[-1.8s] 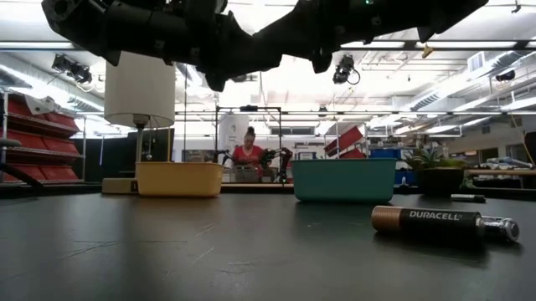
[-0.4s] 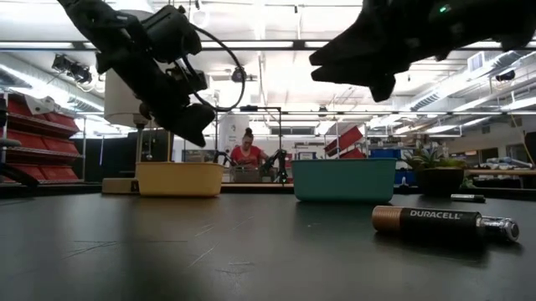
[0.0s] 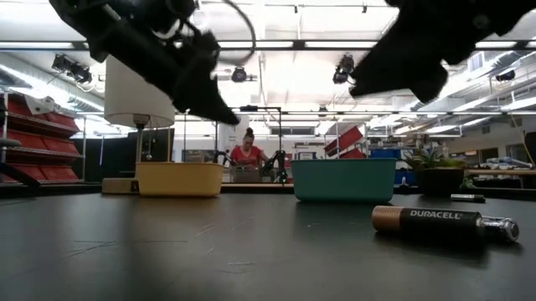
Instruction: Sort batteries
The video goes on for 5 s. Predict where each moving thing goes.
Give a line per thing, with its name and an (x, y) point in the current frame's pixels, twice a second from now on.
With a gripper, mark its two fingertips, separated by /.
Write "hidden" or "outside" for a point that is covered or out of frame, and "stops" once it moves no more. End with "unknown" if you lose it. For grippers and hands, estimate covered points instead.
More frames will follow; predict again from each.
black and copper Duracell battery: (428, 223) (428, 223) (428, 223) (428, 223) (428, 223) (428, 223) (428, 223) (436, 227) (363, 181) (285, 131) hidden
left gripper: (237, 125)/(239, 121) (269, 108)/(267, 105) (306, 137)/(310, 130) (353, 134)/(356, 127) (388, 156)/(392, 146) (414, 195)/(422, 179) (399, 219)/(412, 200) (398, 237)/(408, 220) (333, 187)/(342, 174) (250, 137)/(259, 129) (213, 145)/(223, 141)
right gripper: (349, 74)/(349, 93) (384, 130)/(390, 137) (358, 100)/(366, 111) (376, 68)/(385, 81) (380, 59)/(390, 71) (374, 66)/(384, 76) (374, 65)/(384, 76) (377, 60)/(386, 71) (379, 56)/(389, 68) (379, 47)/(389, 59) (377, 29)/(386, 40)

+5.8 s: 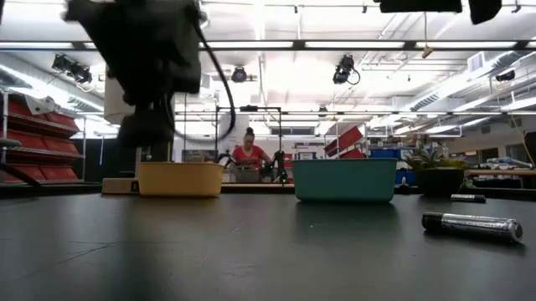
silver and black battery: (468, 198) (468, 198) (468, 198) (468, 198) (427, 164) (394, 137) hidden hidden hidden hidden hidden
left gripper: (154, 159)/(166, 159) (167, 153)/(176, 149) (179, 147)/(186, 138) (192, 141)/(197, 128) (191, 141)/(196, 127) (195, 133)/(199, 121) (226, 96)/(231, 86) (309, 79)/(314, 68) (400, 160)/(416, 145) (441, 202)/(455, 187) (428, 225)/(443, 210)
right gripper: (373, 0)/(381, 10) (401, 65)/(409, 72) (430, 130)/(436, 135) (459, 195)/(464, 197) (420, 163)/(426, 166) (380, 138)/(387, 141) (344, 118)/(352, 124) (349, 43)/(355, 53) (369, 55)/(377, 69) (415, 40)/(419, 54) (427, 34)/(431, 47)

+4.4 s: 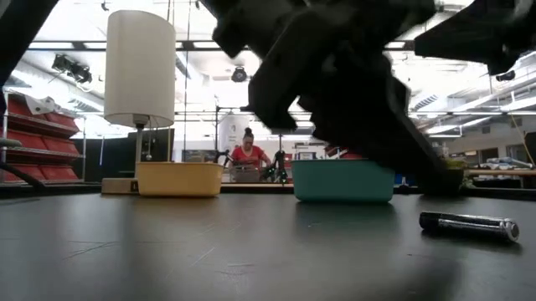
teal plastic container: (343, 181) (343, 181) (343, 181) (343, 181) (343, 181) (343, 181) (343, 181) (343, 181) (343, 181) (369, 181) (366, 181)
left gripper: (441, 192)/(456, 178) (437, 238)/(453, 222) (393, 170)/(402, 162) (342, 129)/(346, 124) (321, 125)/(325, 120) (319, 126)/(322, 122) (325, 113)/(327, 107) (307, 111)/(309, 107) (293, 97)/(295, 92) (290, 106)/(293, 101) (287, 115)/(290, 110)
right gripper: (412, 42)/(416, 55) (427, 33)/(432, 47) (424, 36)/(428, 50) (439, 57)/(440, 66) (406, 62)/(408, 68) (424, 112)/(429, 115) (505, 158)/(519, 157) (486, 171)/(502, 170) (534, 192)/(534, 187) (512, 180)/(514, 177) (499, 175)/(503, 172)

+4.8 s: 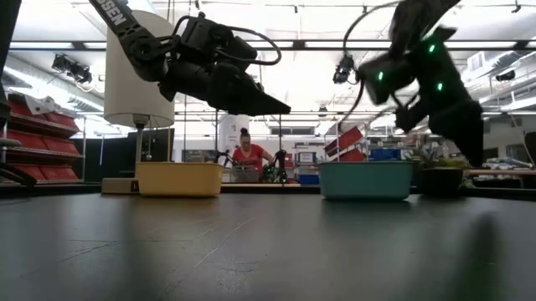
left gripper: (288, 113)/(291, 108) (286, 118)/(289, 114) (320, 109)/(323, 103) (354, 101)/(357, 93) (386, 105)/(389, 98) (391, 134)/(395, 128) (345, 119)/(348, 111) (330, 115)/(333, 107) (328, 119)/(331, 112) (326, 124)/(329, 116) (326, 125)/(329, 117)
right gripper: (475, 166)/(481, 166) (534, 187)/(534, 181) (493, 160)/(501, 156) (450, 132)/(466, 131) (452, 120)/(466, 121) outside outside outside outside outside outside

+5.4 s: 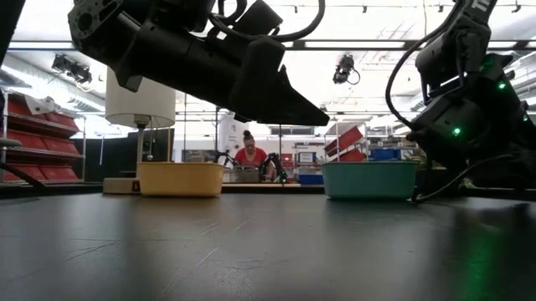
left gripper: (326, 125)/(329, 118) (325, 123)/(329, 115) (324, 119)/(328, 111) (323, 115)/(326, 107) (322, 119)/(326, 110) (331, 119)/(334, 111) (397, 124)/(400, 117) (464, 128)/(466, 122) (475, 121)/(477, 115) (466, 109)/(468, 104) (337, 94)/(340, 85)
right gripper: outside (532, 191)/(534, 189) (520, 183)/(534, 183) (506, 175)/(534, 178) (501, 180)/(534, 183) (498, 179)/(532, 178) (476, 145)/(502, 144) (454, 111)/(473, 111) (444, 95)/(458, 95) (438, 86)/(449, 86) (434, 105)/(442, 103)

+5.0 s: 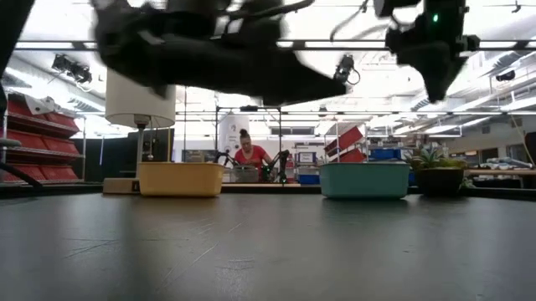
left gripper: (343, 94)/(346, 85) (253, 94)/(256, 87) (231, 104)/(234, 97) (234, 98)/(236, 91) (234, 98)/(236, 91) (234, 99)/(236, 92) (234, 98)/(236, 91) (234, 96)/(237, 89) (235, 94)/(238, 86) (233, 93)/(235, 85) (239, 85)/(241, 78)
right gripper: (431, 103)/(440, 101) (465, 139)/(471, 136) (534, 181)/(534, 174) (534, 197)/(534, 191) (534, 199)/(534, 194) (534, 198)/(534, 193) (534, 201)/(534, 196) (517, 192)/(520, 188) (495, 181)/(502, 178) (502, 186)/(510, 184) (524, 190)/(527, 189)

